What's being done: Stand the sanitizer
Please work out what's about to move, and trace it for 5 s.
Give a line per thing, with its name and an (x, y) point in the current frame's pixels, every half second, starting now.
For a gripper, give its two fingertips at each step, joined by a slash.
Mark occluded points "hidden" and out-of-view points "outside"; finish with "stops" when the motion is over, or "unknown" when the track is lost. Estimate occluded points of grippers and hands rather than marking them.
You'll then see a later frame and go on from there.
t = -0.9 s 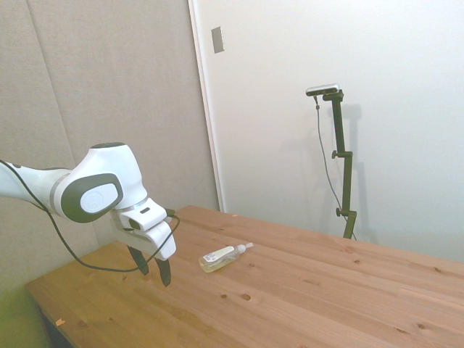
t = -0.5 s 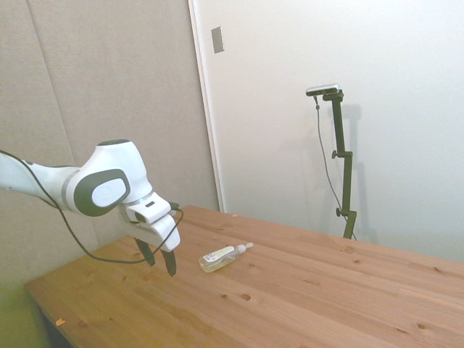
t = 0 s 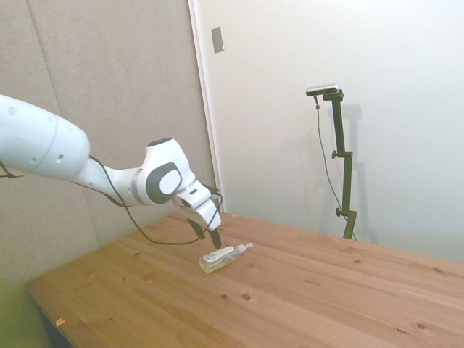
clear sanitizer pump bottle: (223, 257) (223, 257) (223, 257) (223, 257) (223, 258) (223, 258) (223, 253) (223, 240) (227, 236) (230, 232) (231, 231)
gripper: (222, 245)/(208, 236) (246, 242)/(233, 233) (251, 245)/(239, 235) (252, 251)/(240, 240) (254, 253)/(243, 243) (252, 253)/(245, 246) (248, 247)/(247, 246) (241, 218)/(239, 217) (240, 205)/(239, 204) (236, 208)/(235, 207) (235, 209)/(235, 208)

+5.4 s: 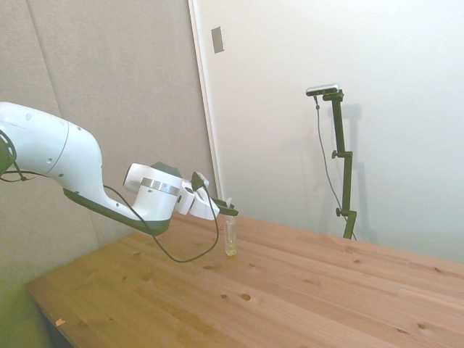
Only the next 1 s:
gripper: (235, 212)/(232, 208) (230, 230)/(224, 222) (222, 238)/(212, 228)

